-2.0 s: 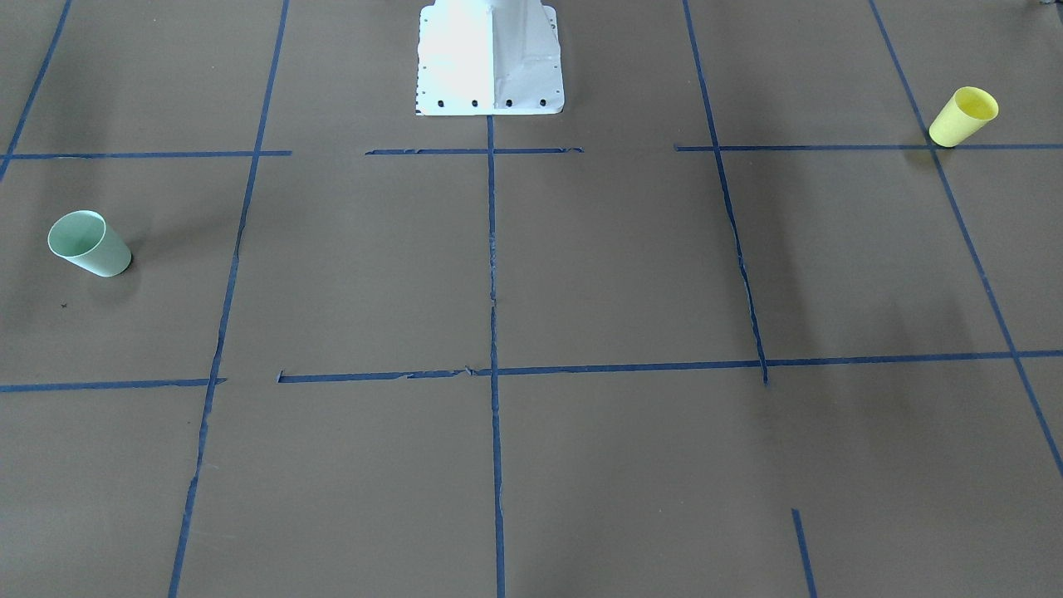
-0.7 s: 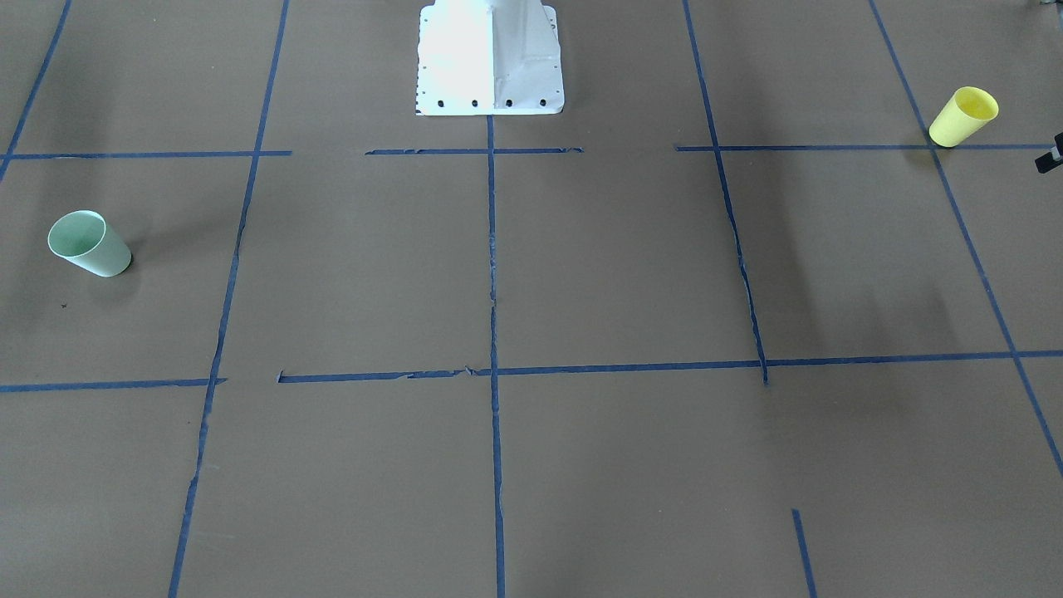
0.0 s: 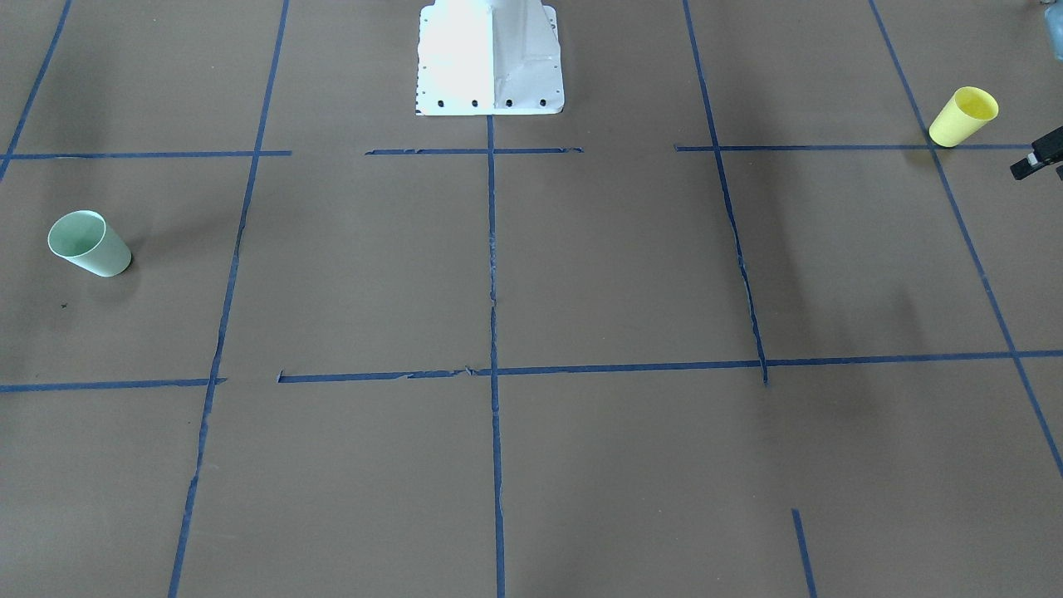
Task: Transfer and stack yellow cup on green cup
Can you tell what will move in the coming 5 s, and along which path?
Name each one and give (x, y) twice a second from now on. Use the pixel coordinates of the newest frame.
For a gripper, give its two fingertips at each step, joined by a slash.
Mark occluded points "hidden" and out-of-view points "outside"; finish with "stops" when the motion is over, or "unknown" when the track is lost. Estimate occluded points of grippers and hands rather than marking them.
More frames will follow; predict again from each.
robot's left gripper: (1055, 176)/(1014, 175) (1002, 169)/(964, 187) (921, 166)/(884, 198) (904, 159)/(882, 205) (928, 124)/(929, 176) (934, 102)/(950, 151) (928, 107)/(950, 152) (933, 106)/(957, 149) (938, 108)/(965, 149) (938, 100)/(968, 139) (940, 99)/(971, 136)

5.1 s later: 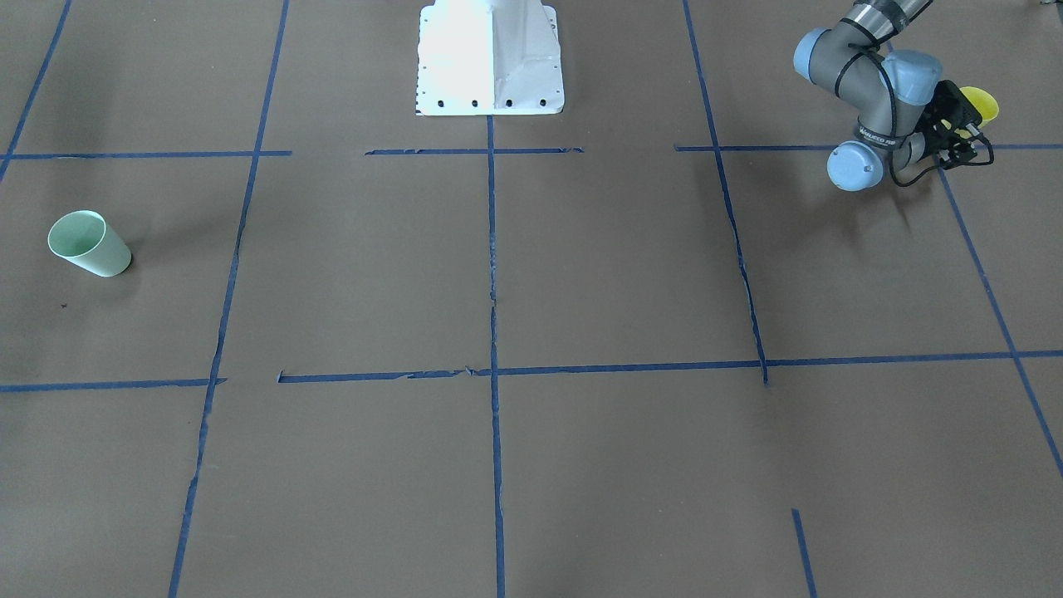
yellow cup: (963, 116) (963, 116) (963, 116) (963, 116) (964, 116) (966, 115) (977, 119) (1004, 158) (1001, 203) (999, 248) (894, 274)
robot's left gripper: (939, 99)/(971, 136) (939, 102)/(970, 138) (942, 103)/(973, 139) (946, 101)/(978, 136) (956, 99)/(980, 125) (960, 98)/(983, 124) (987, 114)/(1007, 144) (1009, 143)/(1022, 175) (1019, 179)/(1020, 214) (1018, 240)/(1003, 276) (962, 320)/(927, 347)

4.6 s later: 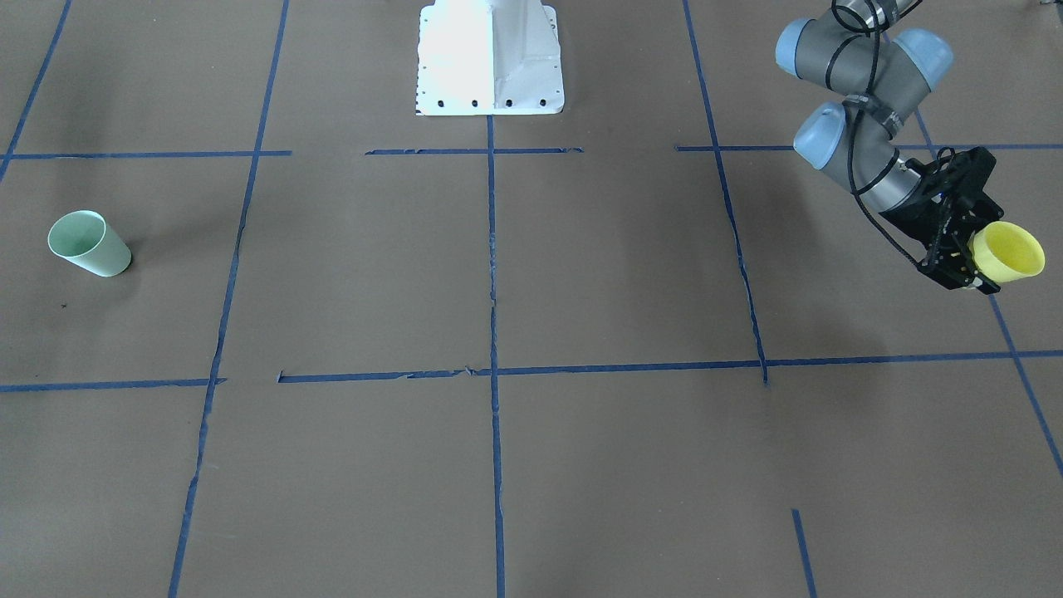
yellow cup: (998, 254) (876, 277) (754, 301) (639, 304) (560, 261) (532, 227) (516, 208) (508, 197) (500, 189) (495, 185) (491, 183)
robot's left gripper: (1014, 253)/(997, 288) (947, 330)/(909, 355) (801, 368)/(751, 374) (645, 339)/(596, 321) (563, 297)/(525, 265) (528, 259)/(497, 223) (518, 245)/(487, 209) (512, 233)/(480, 200) (502, 223)/(473, 192) (495, 216)/(467, 185) (490, 212)/(462, 181)
robot's right gripper: outside outside outside outside (94, 162)/(27, 199) (218, 147)/(154, 183) (363, 138)/(300, 165) (427, 145)/(361, 163) (469, 164)/(403, 178) (486, 181)/(422, 190) (494, 193)/(433, 199)

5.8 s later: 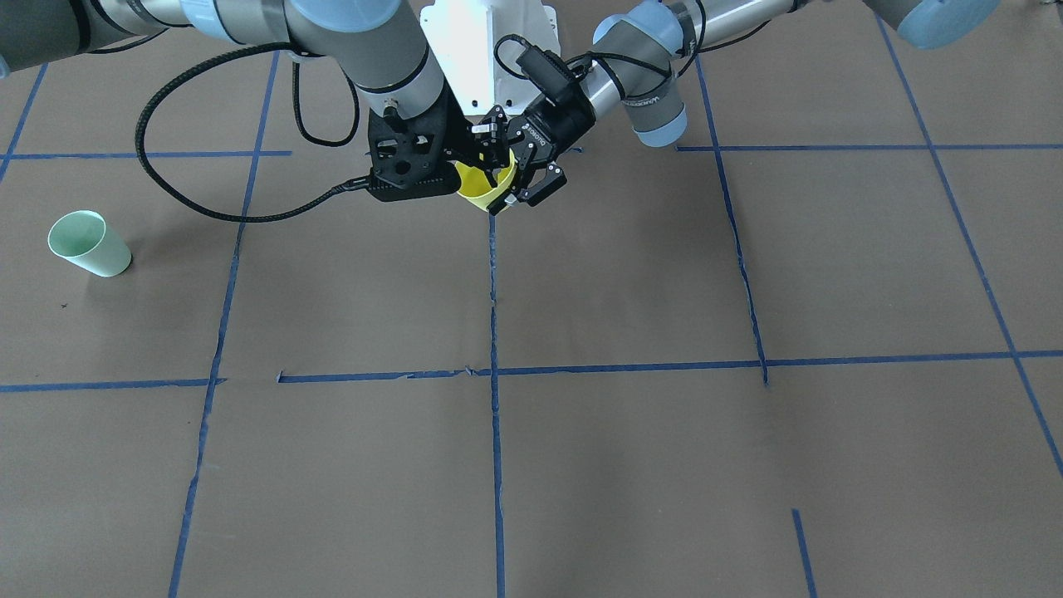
yellow cup: (485, 179) (484, 178) (483, 177) (483, 177) (481, 176) (471, 176) (454, 181) (416, 202) (304, 214) (150, 215) (74, 200)
robot's left gripper: (488, 212)/(460, 181) (486, 211)/(458, 180) (483, 210)/(456, 178) (484, 210)/(455, 179) (480, 209)/(452, 177) (481, 206)/(442, 162) (479, 205)/(440, 161) (479, 206)/(440, 161) (479, 206)/(440, 162) (481, 208)/(442, 165) (502, 236)/(458, 196)
robot's right gripper: (493, 186)/(438, 192) (486, 188)/(432, 195) (487, 182)/(433, 189) (478, 186)/(445, 190) (470, 187)/(457, 188) (454, 179)/(445, 180) (434, 183)/(431, 183) (369, 211)/(366, 210) (227, 221)/(224, 220) (80, 204)/(78, 203) (6, 188)/(3, 187)

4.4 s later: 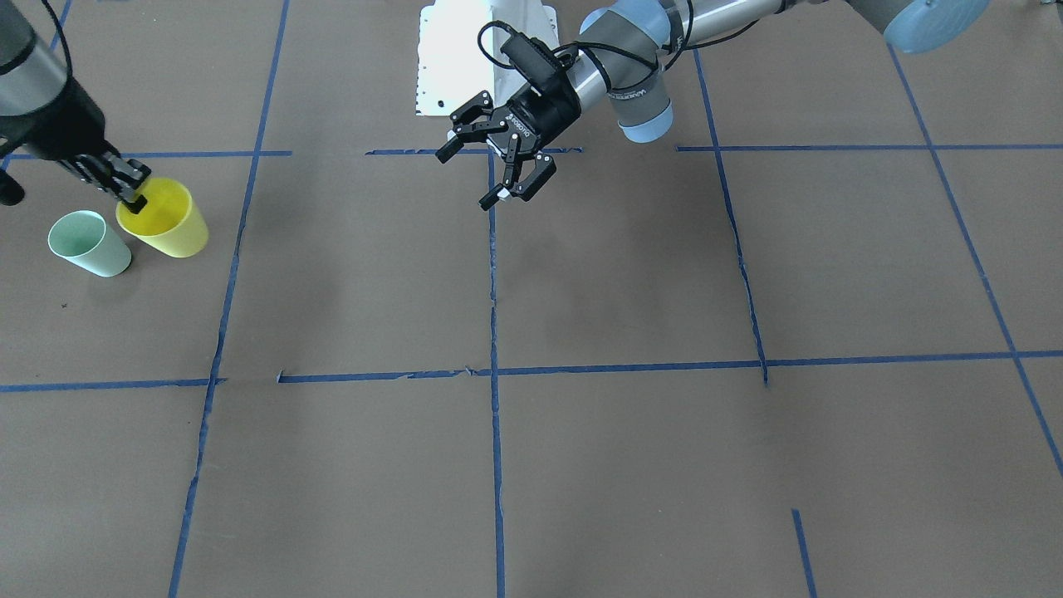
yellow cup: (164, 218) (89, 203) (38, 196) (42, 207) (46, 218) (61, 228) (78, 234) stops
robot's left gripper: (480, 207)/(441, 164) (493, 225)/(451, 183) (554, 296)/(502, 260) (578, 322)/(525, 286) (577, 321)/(524, 285) (575, 319)/(523, 283) (581, 324)/(528, 287) (690, 377)/(628, 344) (864, 393)/(788, 374) (1061, 351)/(979, 333) outside
robot's right gripper: (109, 207)/(106, 206) (12, 190)/(9, 189) (10, 188)/(8, 188) (19, 211)/(16, 211) (18, 219)/(15, 218) (24, 216)/(21, 216) (38, 218)/(18, 214) (42, 217)/outside outside outside outside

